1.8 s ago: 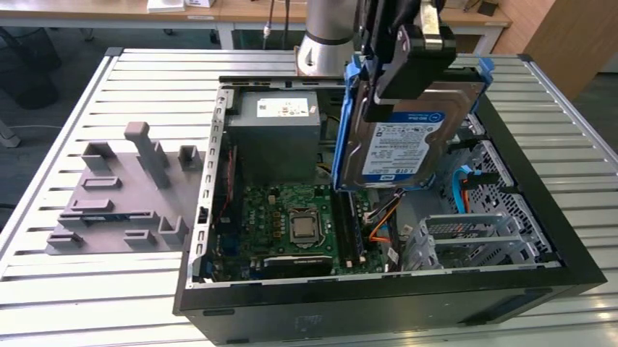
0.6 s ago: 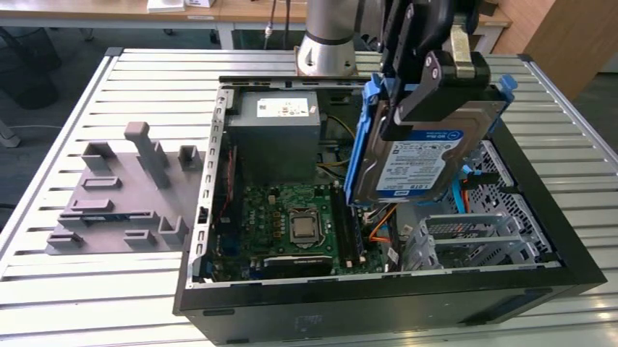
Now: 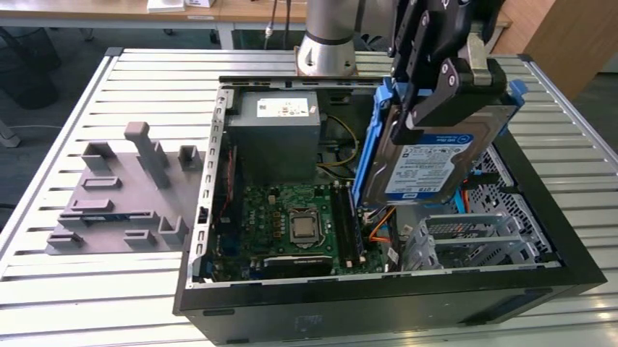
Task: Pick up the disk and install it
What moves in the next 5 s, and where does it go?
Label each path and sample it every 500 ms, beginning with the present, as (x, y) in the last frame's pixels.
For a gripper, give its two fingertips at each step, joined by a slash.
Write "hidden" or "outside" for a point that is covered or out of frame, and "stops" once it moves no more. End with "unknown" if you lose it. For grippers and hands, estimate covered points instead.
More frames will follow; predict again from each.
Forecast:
hard drive in blue caddy: (433, 148) (435, 155) (442, 159) (452, 163) (453, 164) (453, 165) (456, 166) (461, 166) (466, 167) (472, 169) (478, 171)
gripper: (395, 117)/(402, 139) (398, 125)/(405, 147) (409, 132)/(417, 155) (416, 134)/(424, 157) (417, 137)/(425, 160) (417, 137)/(425, 160) (417, 137)/(425, 160) (421, 137)/(429, 160) (429, 138)/(439, 161) (433, 140)/(442, 163) (440, 143)/(450, 167)

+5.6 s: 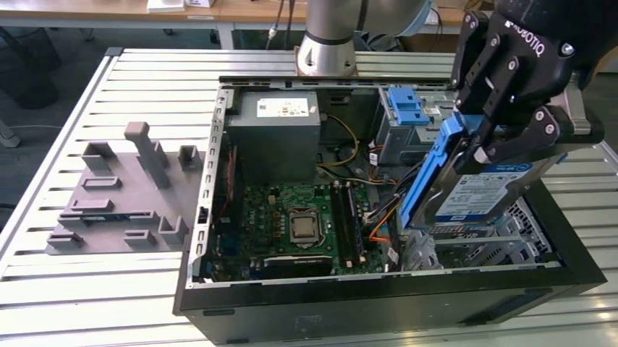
hard drive in blue caddy: (485, 173) (492, 173) (497, 173) (502, 174) (507, 176) (511, 178) (516, 180) (518, 182) (517, 184) (515, 186) (513, 189)
gripper: (454, 144)/(464, 168) (463, 144)/(474, 167) (464, 144)/(475, 167) (470, 145)/(482, 168) (476, 147)/(487, 170) (482, 149)/(494, 172) (486, 151)/(498, 174) (489, 153)/(501, 175) (489, 155)/(500, 177) (487, 157)/(499, 180) (485, 160)/(497, 182)

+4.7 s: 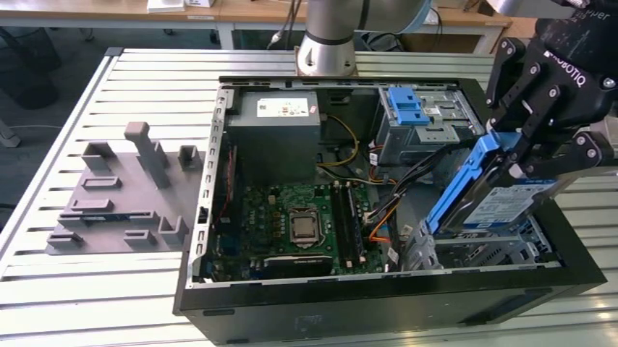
hard drive in blue caddy: (515, 187) (512, 190) (509, 192) (509, 193) (509, 193) (510, 194) (510, 194) (509, 195) (507, 198) (506, 200) (503, 203)
gripper: (486, 158)/(498, 181) (484, 161)/(496, 184) (482, 165)/(493, 187) (480, 168)/(491, 190) (479, 168)/(490, 190) (479, 166)/(490, 189) (477, 165)/(488, 188) (477, 168)/(487, 190) (475, 171)/(486, 193) (474, 174)/(485, 196) (473, 178)/(483, 199)

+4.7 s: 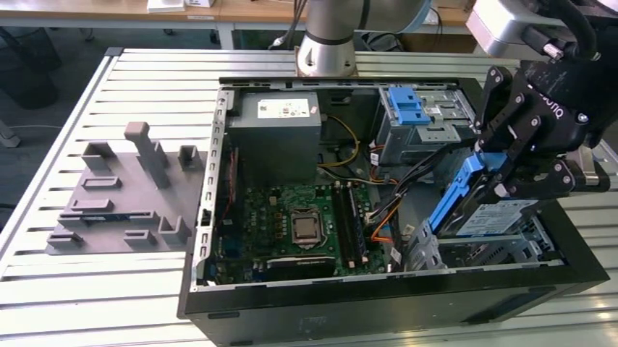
hard drive in blue caddy: (505, 201) (502, 204) (501, 205) (501, 205) (500, 207) (498, 209) (497, 211) (495, 212) (483, 225) (467, 243) (467, 243)
gripper: (474, 175)/(484, 197) (472, 179)/(482, 201) (471, 182)/(480, 204) (471, 182)/(480, 204) (470, 184)/(479, 205) (468, 186)/(477, 208) (467, 188)/(476, 210) (465, 190)/(474, 211) stops

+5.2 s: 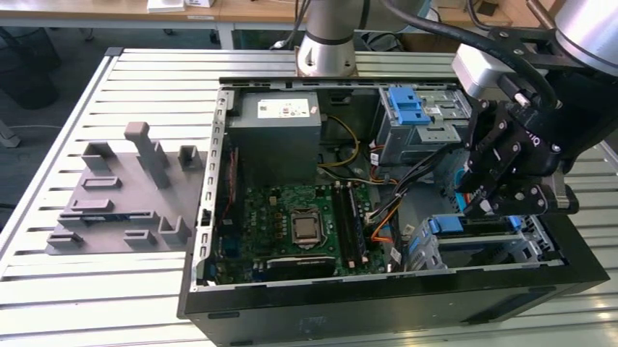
gripper: (464, 189)/(475, 215) (466, 198)/(470, 209) (468, 203)/(468, 204) (468, 203)/(468, 204) (468, 203)/(468, 204) (468, 203)/(468, 204) (470, 203)/(470, 204) (479, 203)/(479, 203) (488, 202)/(488, 203) (497, 201)/(497, 201) (498, 195)/(499, 196)

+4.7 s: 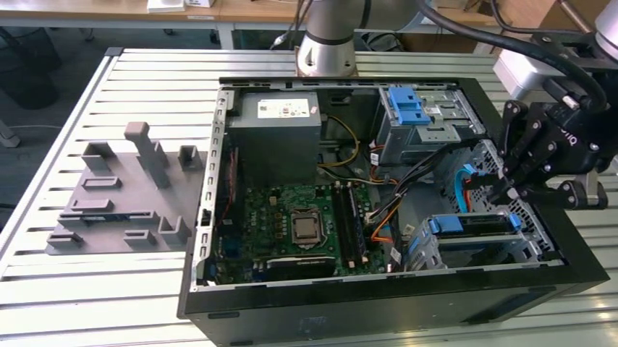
gripper: (498, 199)/(499, 200) (498, 192)/(499, 193) (500, 187)/(501, 188) (500, 184)/(501, 185) (500, 181)/(500, 182) (500, 179)/(500, 179) (499, 176)/(499, 176) (498, 175)/(498, 175) (497, 173)/(499, 177) (494, 170)/(499, 180) (490, 167)/(498, 182)

